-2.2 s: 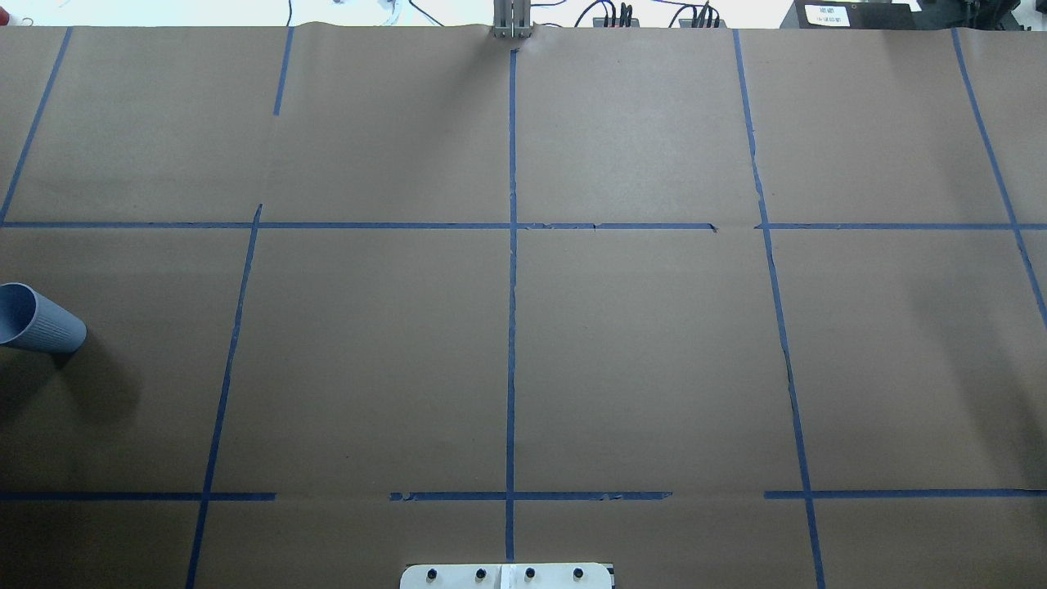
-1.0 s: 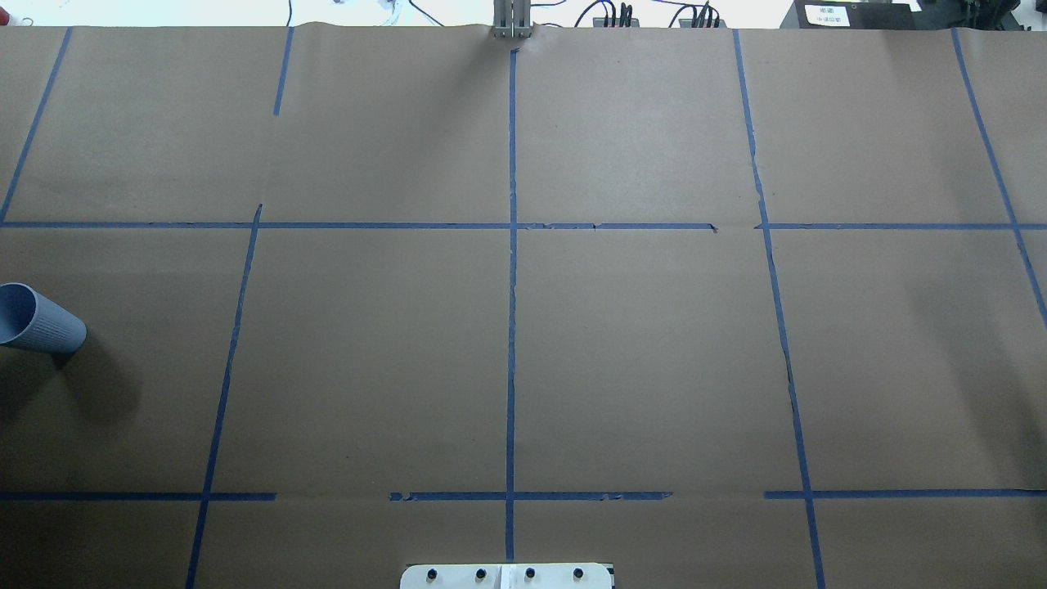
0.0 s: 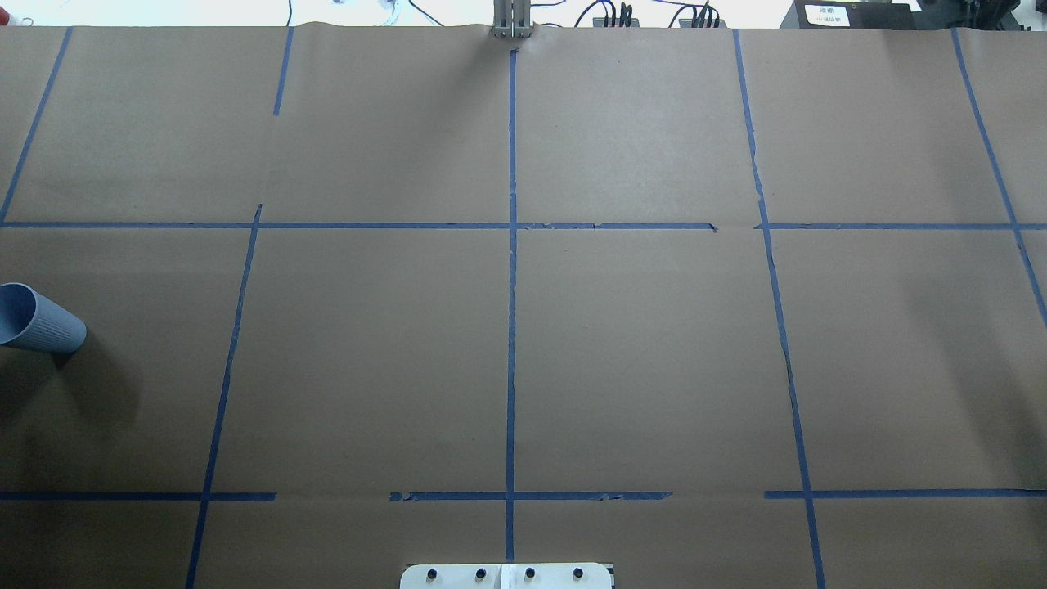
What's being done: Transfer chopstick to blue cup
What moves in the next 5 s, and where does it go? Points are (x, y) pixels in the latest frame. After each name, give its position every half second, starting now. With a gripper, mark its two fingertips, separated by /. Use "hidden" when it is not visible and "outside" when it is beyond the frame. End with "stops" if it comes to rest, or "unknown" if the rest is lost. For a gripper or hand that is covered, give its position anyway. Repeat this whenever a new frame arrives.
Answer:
blue cup: (38, 317) (38, 317) (44, 317) (186, 309) (329, 300) (449, 297) (494, 300) (504, 304) (506, 310) stops
robot's left gripper: outside outside outside (23, 288)/(26, 288) (226, 265)/(229, 265) (432, 301)/(434, 300) (466, 303)/(470, 302) (472, 308)/(475, 307) (478, 313)/(481, 312) (480, 316)/(489, 315) (453, 303)/(505, 291)

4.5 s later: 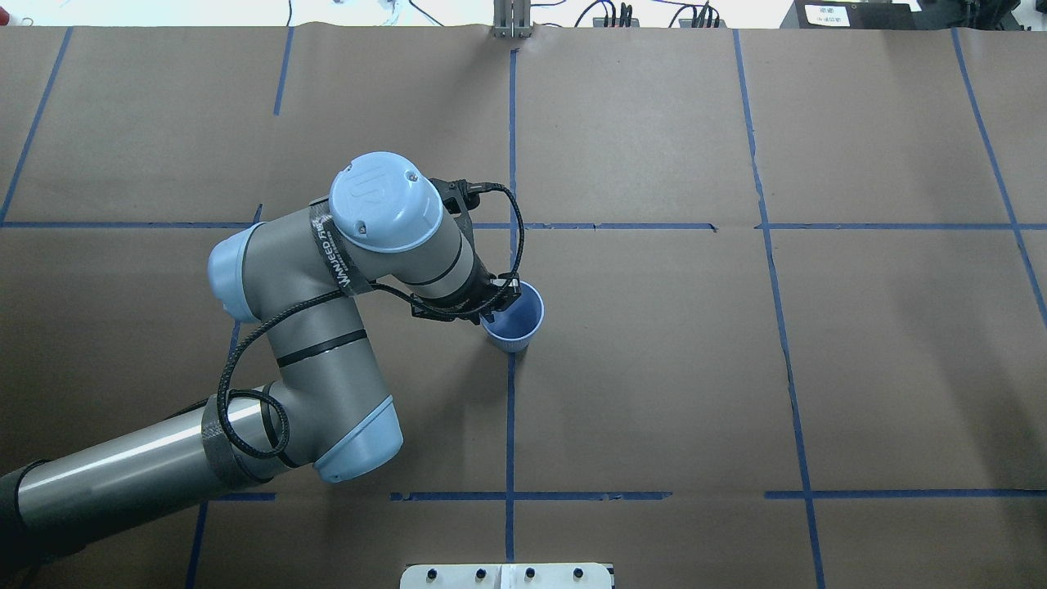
robot's left gripper: (480, 316)/(488, 315) (456, 304)/(506, 293) (385, 299)/(453, 283) (305, 286)/(374, 270) (294, 285)/(363, 270) (294, 285)/(363, 269) (294, 285)/(363, 269) (294, 285)/(364, 269) (294, 284)/(364, 268) (293, 284)/(363, 267) (260, 297)/(331, 280)

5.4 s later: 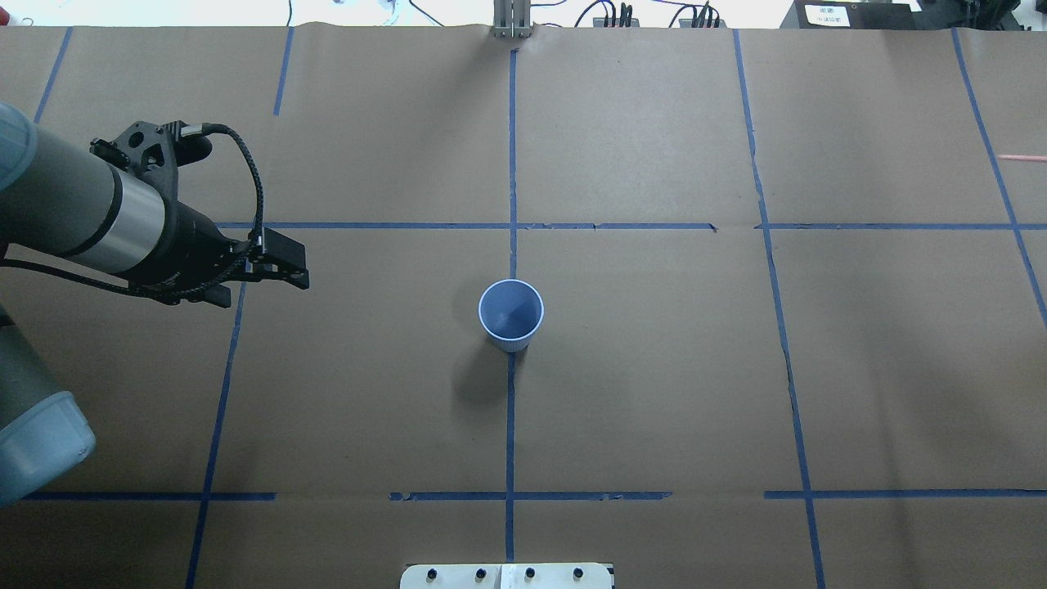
pink chopstick: (1027, 159) (821, 199) (622, 238) (588, 260) (554, 282) (520, 304) (520, 316) (521, 327) stops
robot's left gripper: (226, 297)/(297, 280) (179, 288)/(251, 278) (168, 287)/(240, 278) (168, 288)/(240, 279) (169, 288)/(241, 280) (169, 289)/(241, 280) (168, 289)/(240, 280) (123, 296)/(195, 293) outside/(62, 298) outside outside
robot's right gripper: outside (800, 193)/(807, 198) (634, 247)/(641, 252) (566, 286)/(574, 291) (522, 304)/(529, 309) (516, 306)/(523, 311) (502, 289)/(537, 314) (592, 200)/(656, 254) (813, 178)/(875, 214) (1032, 220)/outside outside

